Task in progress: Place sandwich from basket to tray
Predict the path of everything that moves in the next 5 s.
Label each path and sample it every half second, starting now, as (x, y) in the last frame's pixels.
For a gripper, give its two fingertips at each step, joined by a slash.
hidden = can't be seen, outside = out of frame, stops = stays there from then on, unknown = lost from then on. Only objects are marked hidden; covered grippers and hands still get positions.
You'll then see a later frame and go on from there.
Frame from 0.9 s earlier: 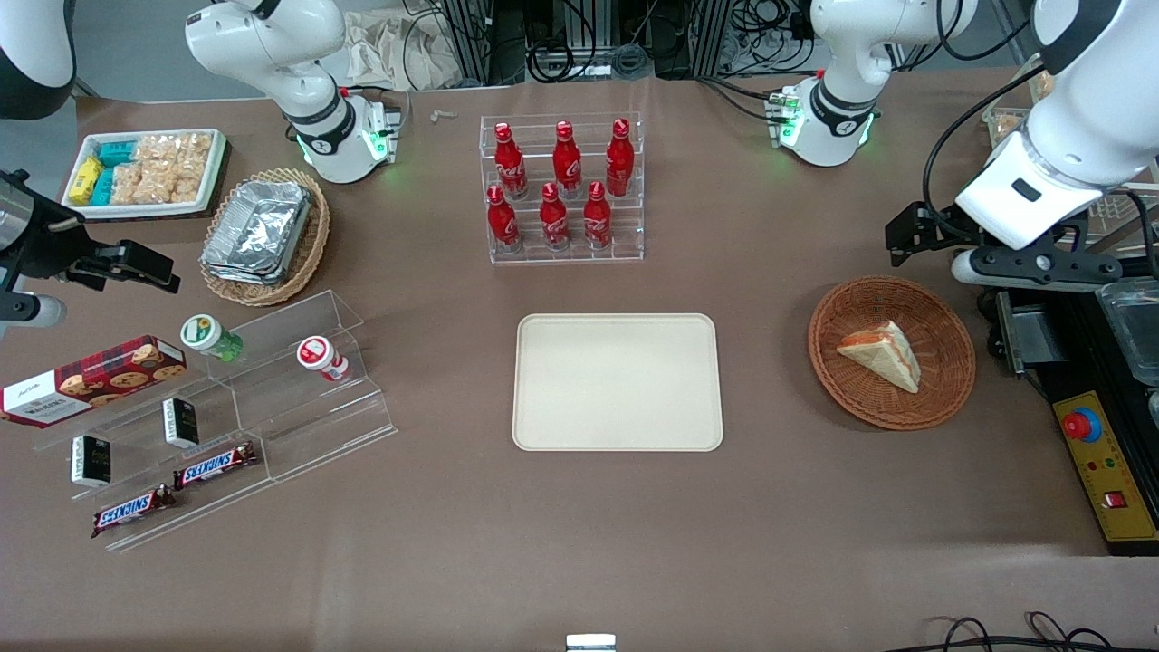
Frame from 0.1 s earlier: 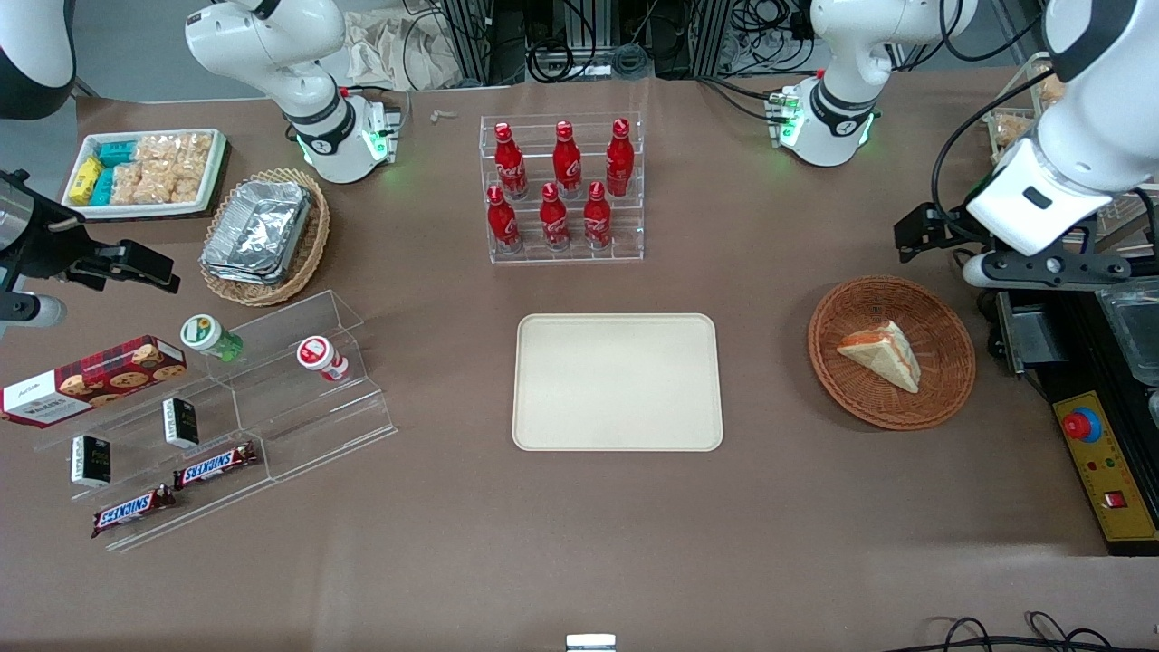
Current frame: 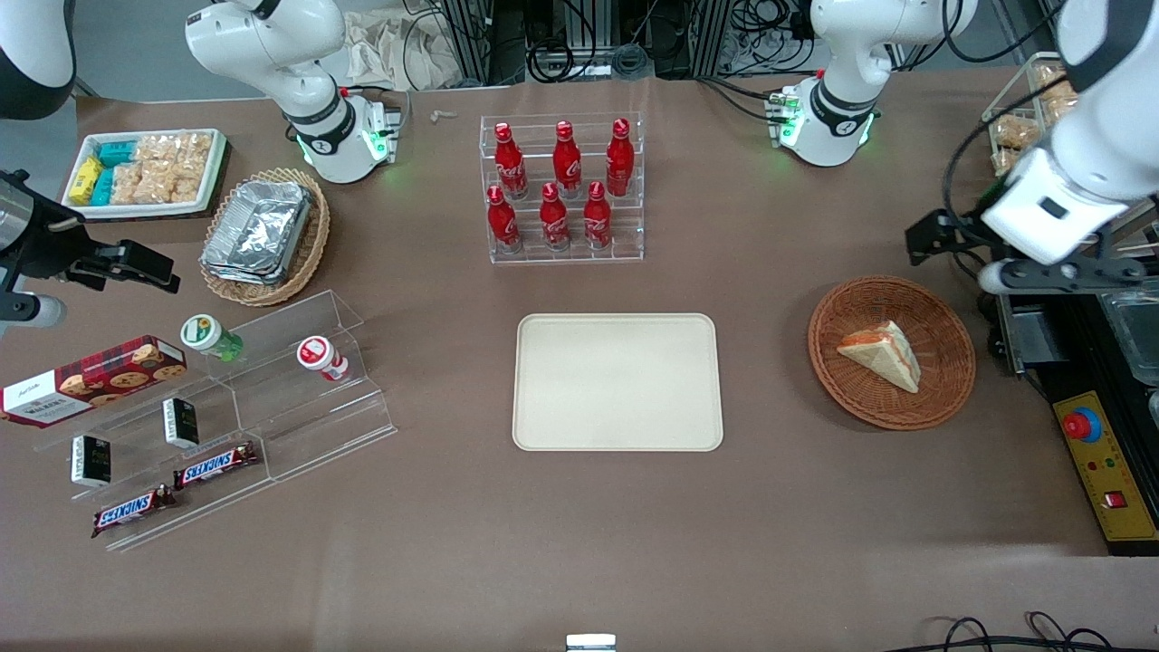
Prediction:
triangular sandwich: (884, 355) (884, 355) (884, 355) (884, 355) (884, 355) (884, 355) (884, 359) (878, 345) (870, 326) (771, 343) (725, 366)
gripper: (910, 260)/(984, 259) (954, 283)/(1014, 258) (932, 334)/(971, 294) (895, 360)/(923, 319) (879, 367)/(903, 326) (875, 371)/(898, 331) (876, 365)/(888, 345) (894, 342)/(905, 329) (863, 313)/(874, 308) (760, 320)/(773, 319) (715, 338)/(727, 338)

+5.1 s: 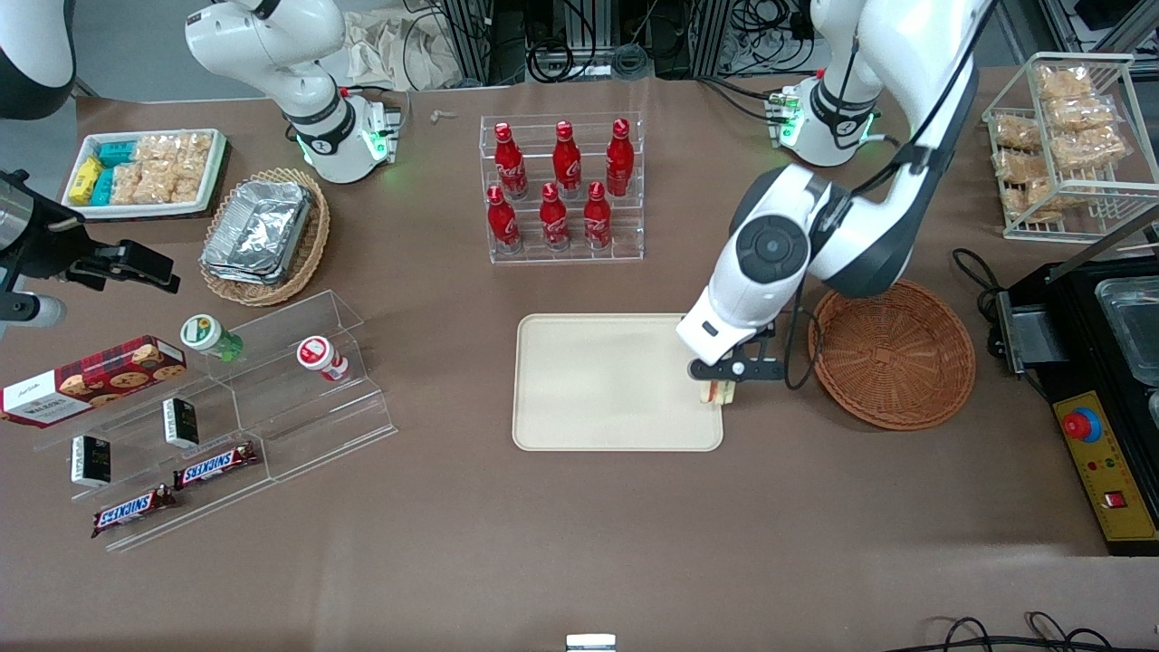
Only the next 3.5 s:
triangular sandwich: (719, 369) (699, 377) stops
gripper: (712, 343)/(724, 344) (698, 363)/(709, 364) (684, 363)/(709, 365) (679, 362)/(730, 365) (719, 330)/(783, 334) (843, 317)/(913, 321) (923, 292)/(995, 293) (875, 278)/(947, 279)

